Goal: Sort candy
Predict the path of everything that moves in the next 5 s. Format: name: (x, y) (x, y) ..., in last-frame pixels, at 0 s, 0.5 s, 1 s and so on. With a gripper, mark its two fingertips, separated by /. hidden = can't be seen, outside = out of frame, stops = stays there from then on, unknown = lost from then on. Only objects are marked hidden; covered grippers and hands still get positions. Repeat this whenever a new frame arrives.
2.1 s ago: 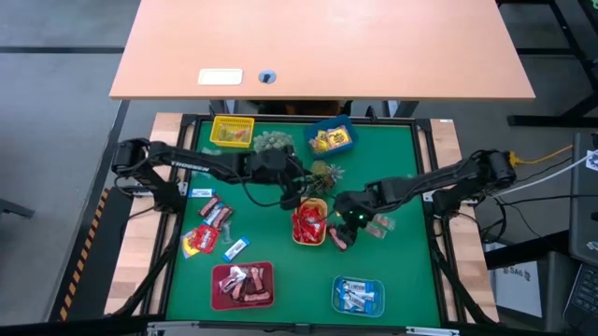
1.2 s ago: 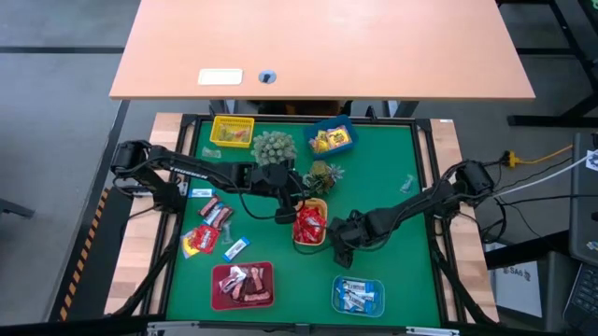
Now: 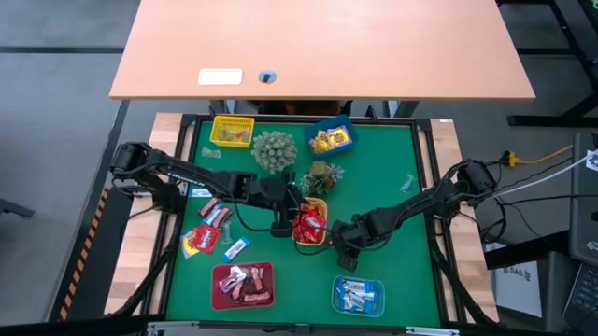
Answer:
brown and pink wrapped chocolate bar: (337, 238) (335, 239) (330, 240) (314, 242) (313, 241) (312, 240) (312, 240) (306, 243) (281, 259) (255, 275) (254, 282)
robot's left gripper: (310, 204)/(309, 212) (307, 220)/(306, 227) (307, 233)/(305, 244) (311, 236)/(308, 248) (311, 236)/(308, 247) (311, 238)/(309, 243) (311, 238)/(309, 243) (310, 239)/(309, 242) (306, 247)/(305, 250) (262, 267)/(261, 269) (253, 274)/(253, 278)
robot's right gripper: (343, 251)/(345, 246) (345, 253)/(347, 248) (334, 252)/(334, 247) (319, 252)/(319, 246) (317, 248)/(317, 243) (317, 248)/(317, 243) (317, 248)/(317, 242) (317, 251)/(317, 239) (323, 248)/(321, 234) (340, 242)/(339, 229) (357, 237)/(356, 225)

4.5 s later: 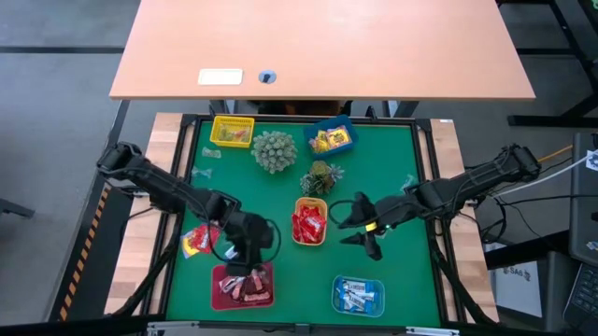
brown and pink wrapped chocolate bar: (255, 275) (254, 282) (253, 288) stops
red candy in clear wrapper: (375, 230) (375, 230) (375, 230) (375, 230) (375, 230) hidden hidden hidden hidden (340, 253) (337, 254)
robot's left gripper: (262, 267)/(261, 269) (253, 274)/(253, 278) (257, 269)/(257, 278) (264, 263)/(264, 271) (264, 262)/(264, 271) (265, 261)/(265, 270) (274, 258)/(272, 267) (278, 249)/(277, 259) (280, 248)/(279, 258) (303, 244)/(300, 255) (318, 244)/(314, 254)
robot's right gripper: (340, 242)/(339, 229) (357, 237)/(356, 225) (364, 229)/(366, 217) (374, 227)/(378, 217) (372, 233)/(376, 223) (369, 236)/(373, 226) (370, 234)/(373, 227) (370, 233)/(372, 228) (361, 243)/(362, 239) (334, 252)/(334, 247) (328, 252)/(328, 248)

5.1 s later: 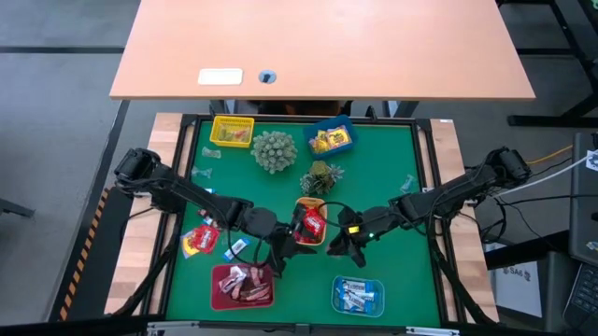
red candy in clear wrapper: (336, 254) (332, 254) (327, 255) (324, 255) (324, 255) (323, 254) (320, 249) (293, 191) hidden hidden hidden
robot's left gripper: (320, 243)/(316, 252) (322, 248)/(317, 256) (323, 247)/(319, 256) (322, 250)/(320, 253) (320, 252)/(320, 252) (320, 251)/(320, 251) (318, 246)/(318, 246) (293, 192)/(293, 192) (244, 135)/(244, 135) (228, 121)/(228, 121) (218, 117)/(224, 122)
robot's right gripper: (327, 253)/(327, 249) (322, 254)/(322, 251) (319, 254)/(319, 251) (319, 254)/(319, 251) (319, 254)/(319, 250) (321, 255)/(319, 247) (333, 245)/(329, 239) (356, 223)/(355, 214) (362, 217)/(364, 208) stops

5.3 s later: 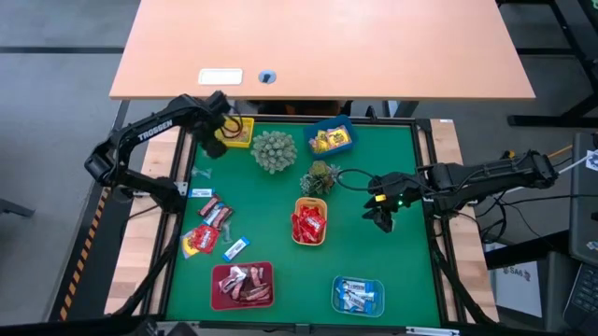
robot's left gripper: (204, 138)/(209, 144) (197, 168)/(200, 174) (196, 166)/(198, 173) (206, 170)/(207, 177) (207, 173)/(208, 177) (210, 177)/(210, 177) (227, 172)/(227, 173) (239, 125)/(240, 125) (226, 112)/(230, 118) (216, 131)/(221, 138) (212, 149)/(217, 155)

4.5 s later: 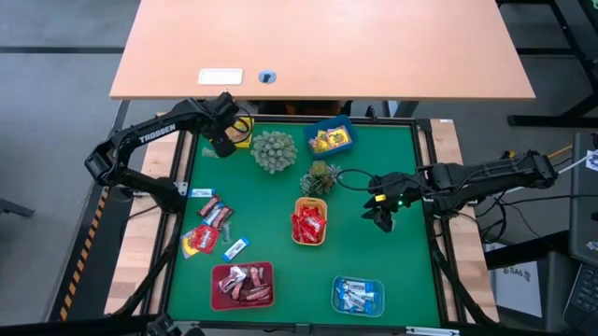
robot's left gripper: (216, 131)/(221, 138) (212, 149)/(217, 155) (216, 147)/(221, 153) (218, 150)/(223, 155) (216, 155)/(219, 157) (217, 156)/(218, 156) (223, 152)/(223, 152) (211, 148)/(215, 154) (210, 152)/(216, 157) (218, 158)/(222, 162) (225, 165)/(226, 165)

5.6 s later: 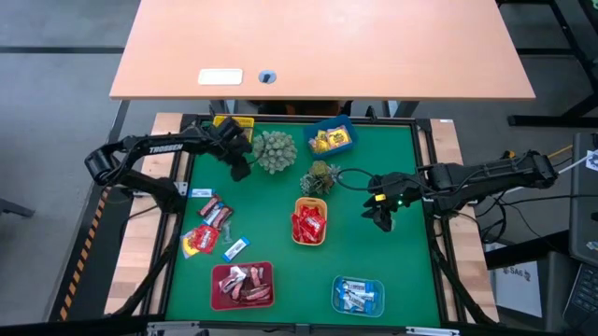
red candy in clear wrapper: (384, 221) (384, 221) (384, 221) (384, 221) (384, 221) hidden hidden hidden (335, 227) (330, 226) (326, 225)
robot's left gripper: (250, 167)/(250, 167) (244, 116)/(244, 117) (231, 112)/(236, 117) (250, 130)/(255, 135) (259, 140)/(263, 146) (269, 147)/(272, 153) (281, 156)/(283, 163) (292, 174)/(292, 183) (298, 197)/(297, 206) (311, 208)/(309, 218) (317, 216)/(314, 226)
robot's right gripper: (362, 216)/(364, 207) (362, 216)/(364, 207) (362, 216)/(364, 207) (378, 217)/(382, 209) (382, 222)/(386, 213) (383, 226)/(386, 217) (384, 227)/(386, 220) (378, 229)/(378, 227) (353, 233)/(353, 231) (325, 228)/(325, 226) (325, 228)/(325, 226)

